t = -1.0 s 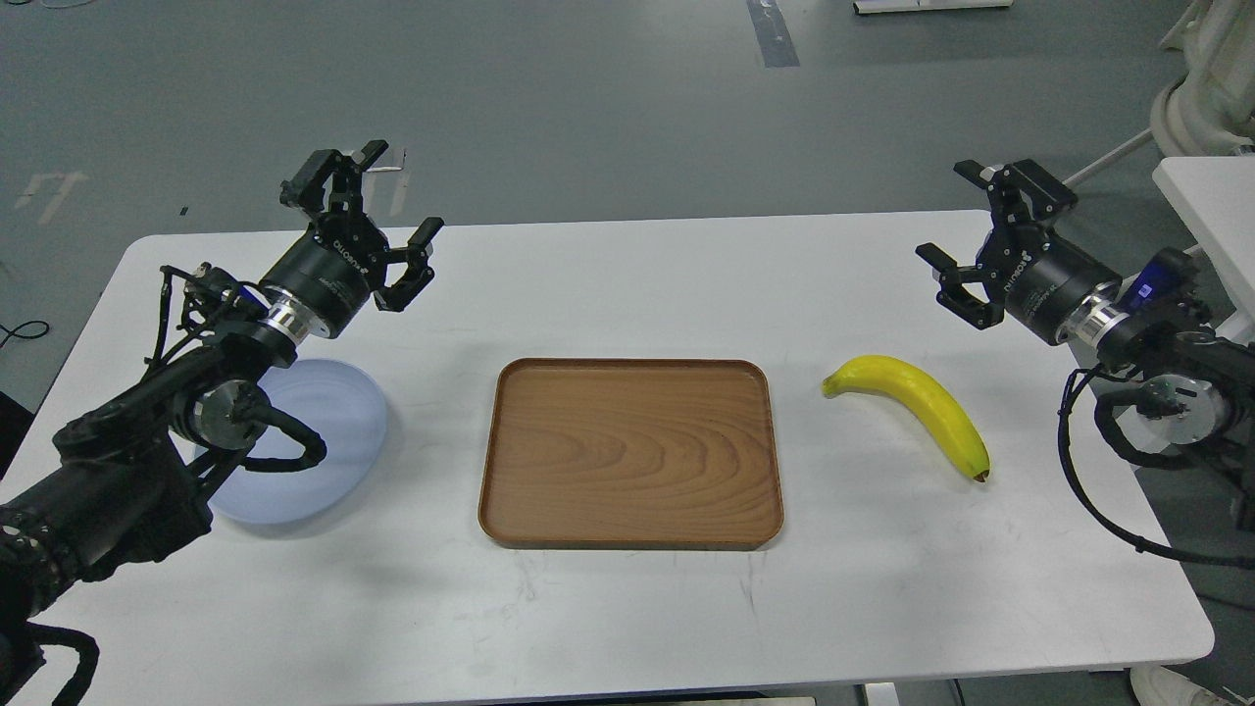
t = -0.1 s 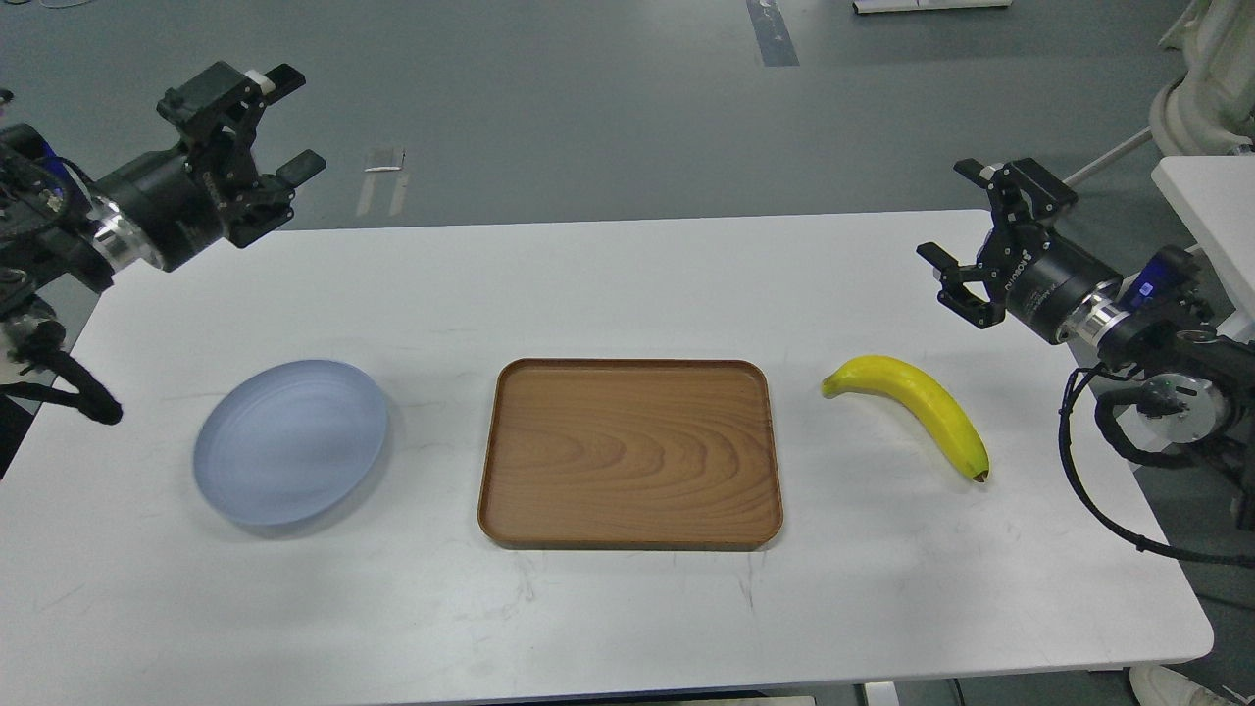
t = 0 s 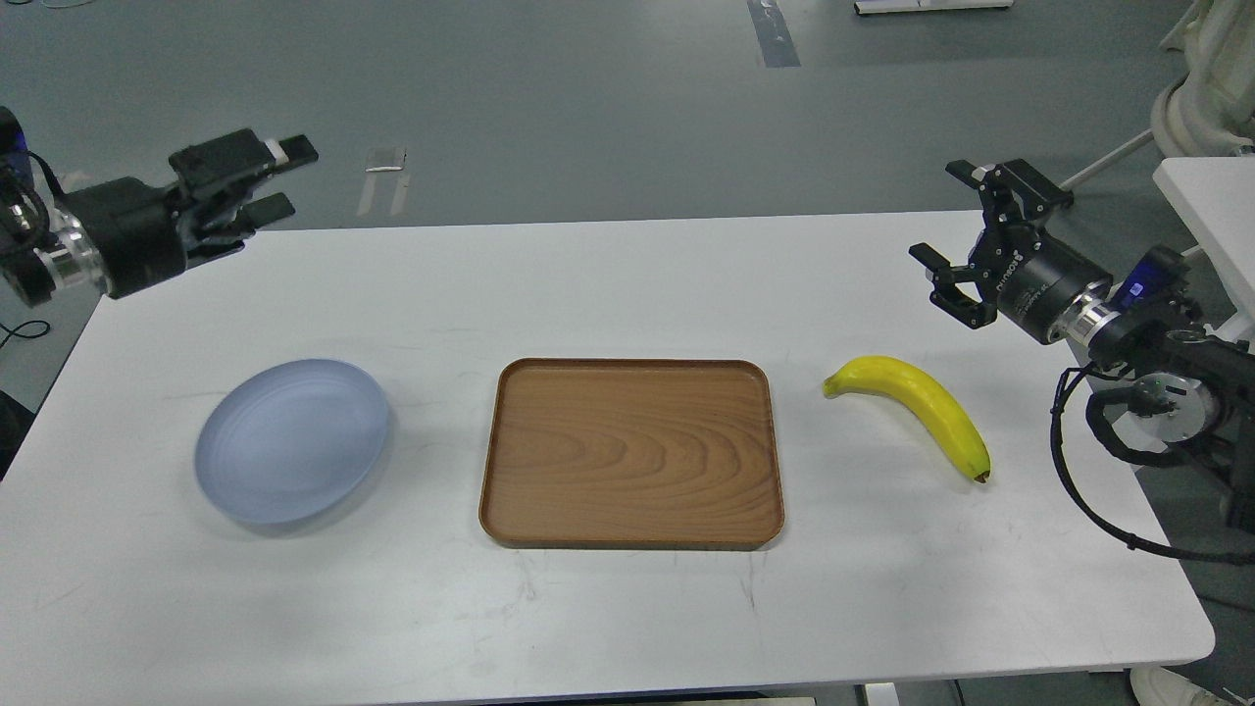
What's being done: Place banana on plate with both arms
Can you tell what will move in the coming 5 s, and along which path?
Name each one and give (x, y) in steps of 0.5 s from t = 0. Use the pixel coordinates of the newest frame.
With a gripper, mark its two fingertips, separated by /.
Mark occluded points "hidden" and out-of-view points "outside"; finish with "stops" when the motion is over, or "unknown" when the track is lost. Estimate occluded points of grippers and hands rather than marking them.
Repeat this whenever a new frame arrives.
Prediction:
light blue plate: (292, 441) (292, 441) (292, 441) (384, 416) (499, 385) (597, 389) (622, 419) (635, 439) stops
robot's left gripper: (308, 142)/(291, 194) (235, 417)/(167, 411) (222, 449)/(215, 449) (222, 436)/(222, 436) (318, 323)/(318, 323) (569, 343)/(569, 343) (586, 375)/(586, 375) (605, 339)/(548, 323) (365, 40)/(402, 126) (284, 90)/(338, 168) (284, 92)/(338, 170)
robot's right gripper: (959, 162)/(920, 239) (952, 163)/(914, 239) (952, 164)/(915, 240) (951, 167)/(913, 243) (955, 163)/(917, 240) (964, 164)/(927, 240) (969, 162)/(932, 238) (970, 163)/(933, 239) (954, 188)/(955, 255) (938, 370)/(1000, 356) (911, 402)/(948, 384)

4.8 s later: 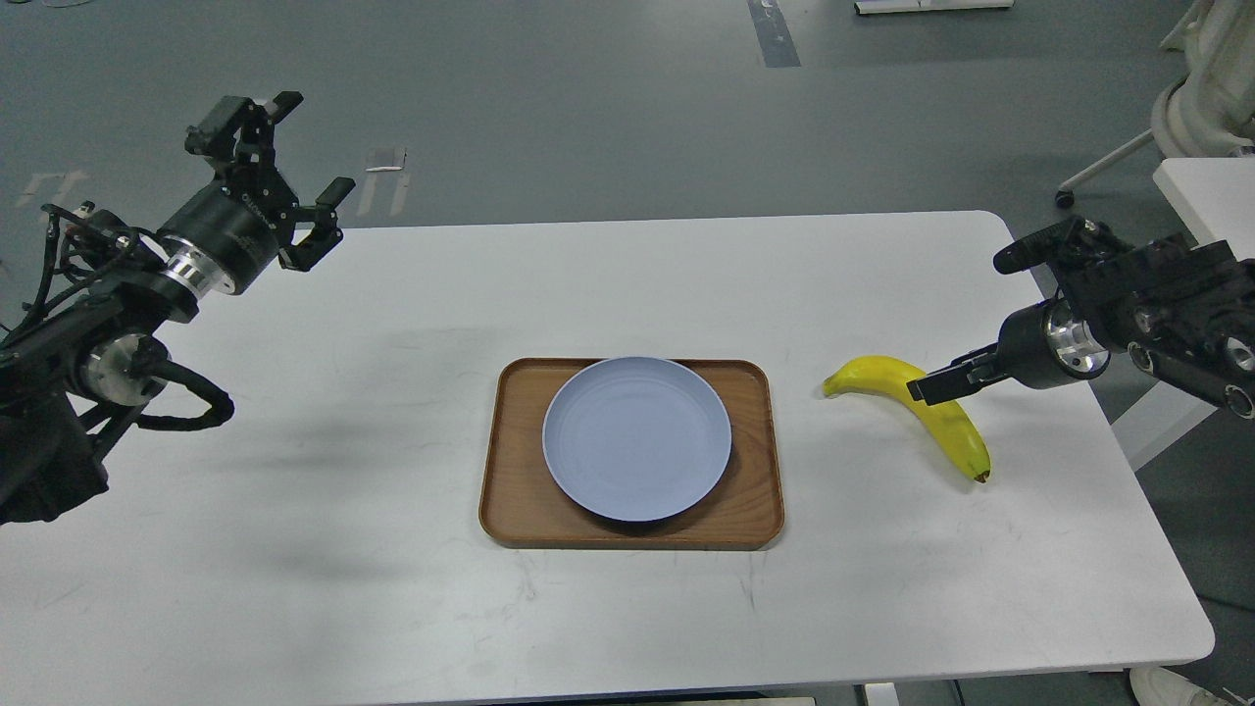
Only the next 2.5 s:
yellow banana: (916, 404) (917, 385) (872, 346) (718, 367) (646, 408) (641, 416)
robot's right gripper: (915, 388)/(971, 363) (931, 409)/(936, 406) (914, 337)/(917, 335) (715, 361)/(720, 358) (635, 418)/(647, 409) (625, 416)/(678, 381)

